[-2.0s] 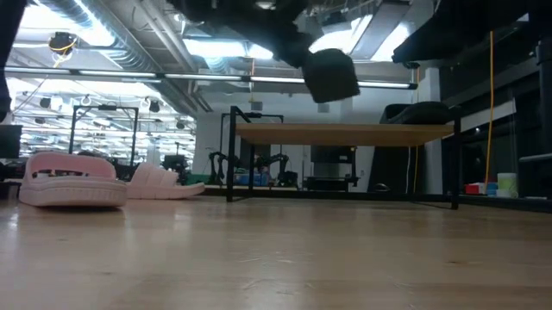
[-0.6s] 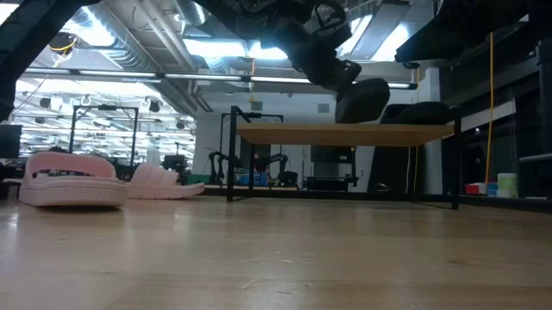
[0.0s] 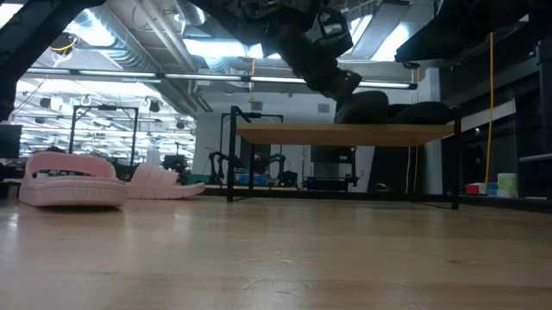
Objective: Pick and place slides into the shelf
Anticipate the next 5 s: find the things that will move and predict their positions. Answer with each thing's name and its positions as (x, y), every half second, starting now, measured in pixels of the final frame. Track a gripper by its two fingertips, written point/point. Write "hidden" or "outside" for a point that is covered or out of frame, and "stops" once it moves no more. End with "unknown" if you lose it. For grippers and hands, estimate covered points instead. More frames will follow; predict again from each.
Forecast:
robot's left gripper: (347, 95)/(347, 95) (349, 92)/(352, 94) (353, 85)/(360, 88) (344, 44)/(346, 47) (302, 30)/(302, 30) (249, 30)/(249, 30) (232, 43)/(232, 43) stops
robot's right gripper: (398, 52)/(396, 58) (398, 52)/(396, 58) (398, 52)/(396, 58) (396, 48)/(393, 53) (400, 44)/(395, 46) (380, 72)/(375, 71) (369, 93)/(366, 92) (367, 106)/(363, 104) (366, 105)/(365, 105) (366, 102)/(365, 102) (375, 92)/(375, 92)

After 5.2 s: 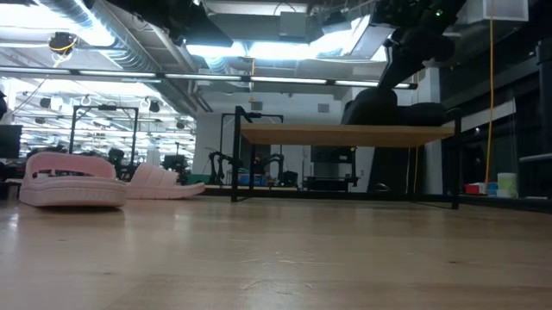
robot's left gripper: (231, 45)/(231, 45) (231, 45)/(231, 45) (231, 45)/(231, 45) (231, 45)/(231, 45) (232, 43)/(232, 43) (232, 43)/(232, 43) (233, 39)/(233, 39) (233, 39)/(233, 39) (210, 37)/(210, 37) (187, 63)/(187, 63) (167, 82)/(167, 82)
robot's right gripper: (377, 94)/(377, 94) (376, 93)/(376, 93) (375, 91)/(374, 91) (383, 97)/(383, 96) (386, 98)/(385, 97) (390, 101)/(389, 100) (389, 101)/(389, 99) (374, 68)/(375, 70) (357, 56)/(357, 56) (338, 61)/(338, 61) (336, 68)/(336, 69)

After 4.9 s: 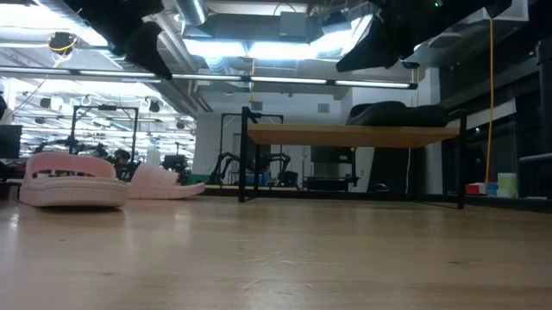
robot's left gripper: (170, 78)/(170, 78) (157, 102)/(157, 102) (155, 115)/(155, 115) (135, 139)/(135, 139) (138, 136)/(138, 136) (141, 133)/(140, 135) (139, 131)/(134, 140) (139, 129)/(134, 139) (151, 139)/(141, 147) (151, 157)/(136, 165) (157, 160)/(145, 168)
robot's right gripper: (337, 68)/(337, 68) (336, 69)/(336, 70) (337, 71)/(337, 72) (338, 71)/(337, 72) (336, 75)/(336, 75) (336, 73)/(336, 74) (336, 74)/(336, 74) (336, 74)/(336, 74) (340, 84)/(339, 85) stops

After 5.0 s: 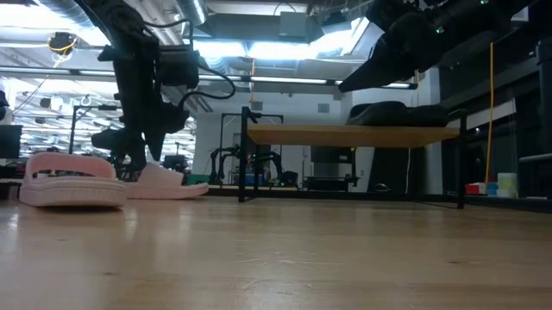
pink slide sandal: (159, 184) (162, 184) (158, 169) (162, 126) (175, 89) (220, 71) (249, 71) (267, 84) (282, 94) (282, 97) (283, 99)
robot's left gripper: (157, 160)/(145, 168) (155, 167)/(151, 169) (155, 153)/(155, 153) (164, 105)/(164, 105) (178, 69)/(178, 69) (220, 50)/(220, 50) (258, 57)/(258, 57) (275, 64)/(275, 64) (279, 76)/(279, 76) (278, 81)/(278, 81) (279, 85)/(279, 85)
robot's right gripper: (339, 88)/(339, 88) (338, 85)/(338, 86) (337, 84)/(337, 85) (327, 55)/(327, 55) (330, 22)/(330, 22) (330, 10)/(330, 10) (334, 20)/(333, 21) outside outside outside/(359, 0) (360, 4)/(360, 4)

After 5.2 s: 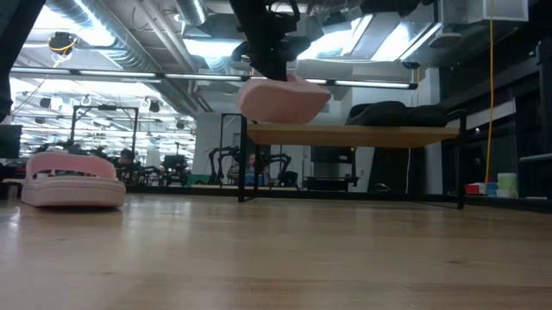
pink slide sandal: (283, 100) (283, 109) (283, 112) (283, 112) (283, 112) (283, 112) (283, 112) (284, 113) (287, 114) (296, 112) (315, 104)
robot's left gripper: (281, 85)/(283, 85) (283, 85)/(288, 85) (287, 77)/(290, 78) (274, 23)/(274, 23) (238, 39)/(238, 39) (202, 45)/(202, 45) (191, 76)/(191, 76) (189, 80)/(189, 80) stops
robot's right gripper: (362, 6)/(361, 7) (364, 10)/(364, 10) (366, 10)/(366, 10) (341, 18)/(340, 19) (307, 32)/(307, 32) (276, 57)/(276, 58) (272, 83)/(274, 84) (271, 105)/(273, 104) (278, 107)/(278, 107) (287, 103)/(287, 103) (313, 84)/(313, 84)

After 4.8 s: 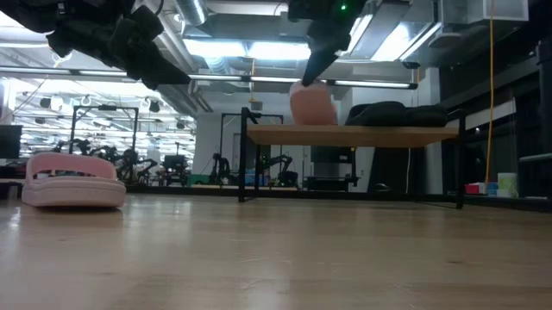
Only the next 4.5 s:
pink slide sandal: (312, 104) (319, 104) (323, 106) (325, 107) (323, 106) (317, 105) (304, 104) (291, 104) (282, 111) (277, 110)
robot's right gripper: (304, 84)/(304, 84) (313, 84)/(313, 84) (320, 88)/(320, 88) (323, 90)/(323, 90) (323, 90)/(323, 90) (310, 85)/(310, 85) (298, 78)/(298, 78) (290, 87)/(290, 87) (277, 98)/(277, 98) (272, 96)/(272, 96)

